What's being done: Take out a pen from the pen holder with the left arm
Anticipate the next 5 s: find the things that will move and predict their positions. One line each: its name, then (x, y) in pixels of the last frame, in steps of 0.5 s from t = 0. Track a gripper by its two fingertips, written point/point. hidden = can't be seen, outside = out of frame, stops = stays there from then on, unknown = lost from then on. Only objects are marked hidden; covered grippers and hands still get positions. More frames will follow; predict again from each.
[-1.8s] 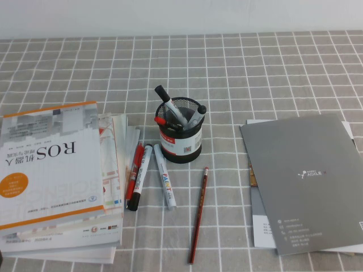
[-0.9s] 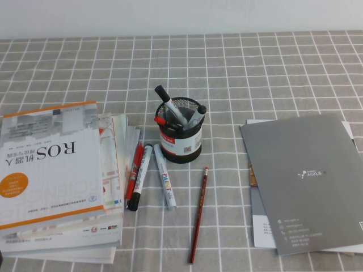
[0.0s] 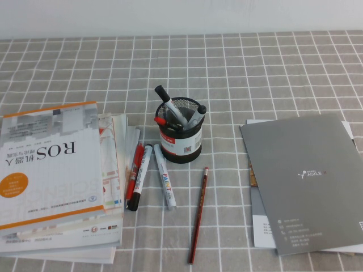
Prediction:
black pen with red cap: (174, 131) (174, 131) (174, 131) (174, 131) (174, 131) (174, 131) (174, 131) (174, 131) (174, 129) (176, 119) (170, 98)
white marker with black cap: (176, 113) (176, 113) (176, 113) (176, 113) (176, 113) (176, 113) (176, 113) (176, 113) (179, 112) (193, 110) (195, 116)
black robot gripper: outside outside outside (8, 142)/(23, 143) (105, 113)/(135, 122) (126, 114)/(153, 123) (143, 114)/(168, 123) (147, 112)/(168, 118) (152, 113)/(164, 119) (158, 104)/(167, 109) (152, 79)/(162, 84)

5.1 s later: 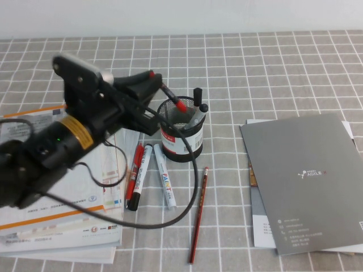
black pen with red cap: (168, 92) (109, 61) (93, 114) (105, 166) (128, 189) (133, 184) (129, 191) (126, 196) stops
white marker with black cap: (196, 117) (175, 116) stops
black robot gripper: (150, 73)/(160, 78) (81, 29)/(94, 32) (79, 82)/(90, 86) (95, 132)/(106, 134) (121, 154)/(132, 155) (127, 143)/(138, 142) (110, 120)/(126, 118) (84, 132)/(103, 129) (61, 170)/(81, 168) outside outside

